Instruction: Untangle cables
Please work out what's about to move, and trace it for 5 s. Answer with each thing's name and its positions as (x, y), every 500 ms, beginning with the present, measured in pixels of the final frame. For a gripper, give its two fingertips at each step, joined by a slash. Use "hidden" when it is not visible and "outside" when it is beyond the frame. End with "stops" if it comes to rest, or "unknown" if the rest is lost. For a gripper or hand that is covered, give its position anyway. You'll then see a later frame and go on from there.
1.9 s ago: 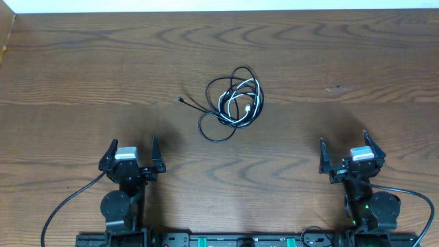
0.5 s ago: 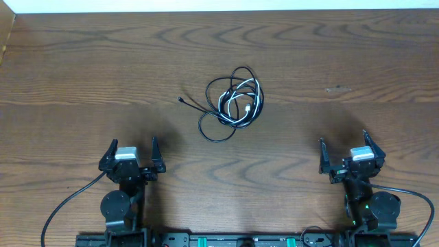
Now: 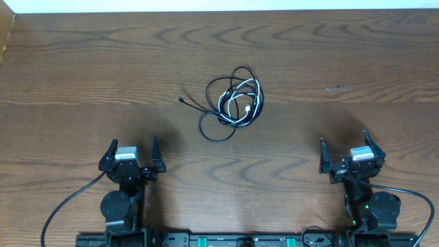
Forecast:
black cable: (231, 104) (231, 104) (231, 104) (231, 104) (231, 104) (231, 104) (231, 104) (231, 104) (231, 104) (231, 100) (233, 94)
robot's left gripper: (120, 141)/(157, 139) (120, 141)/(157, 139) (121, 140)/(157, 139) (125, 126)/(163, 130) (126, 105)/(163, 107) (151, 77)/(186, 83) (198, 78)/(225, 82) (236, 73)/(256, 68) (246, 71)/(261, 64) (251, 72)/(252, 71) (237, 59)/(239, 59)
robot's right gripper: (322, 141)/(361, 134) (322, 141)/(361, 134) (322, 141)/(361, 133) (325, 133)/(368, 122) (320, 107)/(359, 92) (308, 87)/(340, 74) (305, 81)/(334, 73) (311, 78)/(340, 77) (311, 79)/(340, 78) (311, 80)/(340, 80) (306, 79)/(334, 78)

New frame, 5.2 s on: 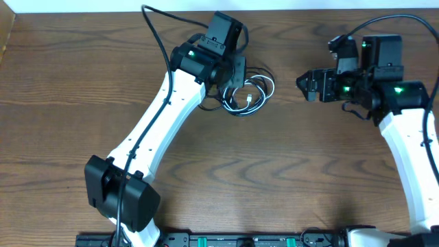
black cable: (234, 91) (231, 93) (228, 94) (229, 94) (233, 95) (227, 97) (224, 99) (226, 98) (228, 97) (226, 98) (221, 99)
white cable: (246, 95) (246, 94) (240, 94) (240, 95) (242, 98) stops
robot's left gripper: (234, 75)/(235, 76) (229, 93)/(230, 93) (227, 86)/(228, 86) (226, 66)/(227, 67) (219, 38)/(220, 39) (161, 4)/(163, 4) (191, 33)/(192, 33) (203, 11)/(205, 11) (242, 39)/(243, 39) (188, 23)/(190, 23) outside
robot's right gripper: (297, 81)/(325, 79) (289, 84)/(317, 81) (274, 81)/(300, 78) (264, 78)/(288, 76) (255, 79)/(276, 74) (253, 82)/(274, 77) (253, 84)/(274, 80) (253, 84)/(274, 80) (253, 84)/(274, 80) (253, 84)/(274, 80) (238, 84)/(257, 77)

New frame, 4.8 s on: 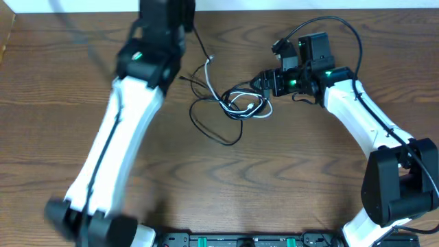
black cable: (224, 100) (218, 98) (216, 99) (225, 102) (241, 107) (252, 103) (258, 99) (259, 100) (260, 101) (260, 102) (258, 105)
white cable: (241, 99) (237, 102) (229, 104) (242, 104) (267, 102) (284, 101) (292, 100) stops
robot's left gripper: outside (147, 11)/(148, 11) (145, 19)/(146, 19) (132, 28)/(134, 28) (117, 93)/(119, 93) (145, 100)/(146, 100) (148, 94)/(149, 94) (134, 130)/(135, 129) (190, 115)/(191, 116) (178, 64)/(179, 65) (149, 73)/(152, 73)
robot's right gripper: (251, 83)/(271, 79) (211, 85)/(229, 73) (188, 98)/(198, 88) (213, 92)/(213, 92) (264, 74)/(264, 74) (292, 71)/(292, 71) (290, 72)/(290, 72) (290, 72)/(290, 72) (290, 72)/(290, 72) (279, 72)/(301, 74) (288, 87)/(300, 87)

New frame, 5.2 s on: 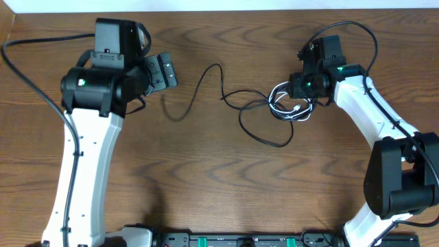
white cable: (290, 102) (290, 102) (290, 103) (289, 104) (289, 106) (286, 109) (285, 112) (283, 112) (279, 113) stops
robot's left gripper: (137, 78)/(171, 70) (175, 84)/(200, 80) (188, 85)/(213, 82) (188, 85)/(213, 82) (188, 85)/(213, 82) (193, 86)/(217, 82) (193, 86)/(217, 82) (193, 86)/(217, 82) (192, 84)/(219, 80) (214, 97)/(240, 93) (243, 113)/(262, 108)
robot's right gripper: (287, 88)/(301, 88) (287, 97)/(299, 94) (275, 109)/(283, 105) (277, 113)/(283, 108) (280, 113)/(280, 113) (273, 102)/(276, 101) (269, 109)/(271, 108) (271, 111)/(271, 111) (274, 85)/(274, 85) (306, 75)/(307, 75) (310, 76)/(313, 77)

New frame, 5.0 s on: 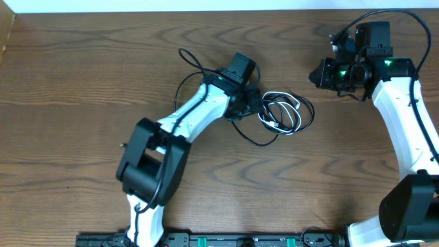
black cable: (254, 112) (254, 112) (252, 113) (249, 112) (243, 107) (238, 102) (234, 98) (236, 103) (233, 104) stops
white cable: (279, 113) (278, 113) (276, 114) (268, 111) (261, 101) (254, 92) (250, 83) (251, 79) (249, 82) (252, 85) (252, 86)
robot's left gripper: (245, 113)/(264, 108) (257, 119)/(268, 118) (259, 115)/(260, 115) (254, 80)/(256, 80) (240, 25)/(241, 25) (240, 18)/(241, 19) (241, 27)/(243, 27) (241, 28)/(243, 28) (241, 32)/(242, 32) stops
robot's right gripper: (311, 76)/(313, 77) (312, 77)/(315, 78) (312, 78)/(315, 78) (308, 77)/(312, 78) (265, 75)/(277, 71) (247, 66)/(259, 64) (252, 71)/(266, 77) (250, 67)/(257, 71) (245, 69)/(255, 74) (249, 78)/(259, 84) (245, 82)/(253, 87)

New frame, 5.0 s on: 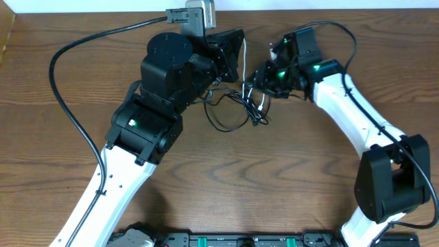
black cable: (234, 106) (239, 104) (247, 102) (262, 98) (271, 98) (275, 99) (277, 99) (277, 99) (277, 100) (259, 91) (231, 78)
white cable: (252, 86) (255, 81) (259, 77) (268, 74) (275, 85) (282, 93) (290, 94) (293, 94) (296, 93) (293, 82) (285, 64)
robot's left gripper: (241, 32)/(242, 32) (241, 32)/(242, 32) (239, 34)/(240, 34) (238, 38)/(239, 38) (215, 65)/(231, 65) (216, 71)/(250, 77) (247, 86)/(275, 94) (268, 85)/(285, 105) (278, 97)/(291, 114) (272, 83)/(273, 84) (213, 37)/(214, 37)
robot's right gripper: (245, 82)/(253, 87) (248, 82)/(248, 82) (269, 72)/(269, 72) (288, 70)/(288, 70) (299, 64)/(299, 64) (300, 71)/(300, 71) (312, 76)/(312, 76) (314, 77)/(314, 77) (314, 78)/(314, 78) (319, 81)/(319, 81) (333, 82)/(333, 82)

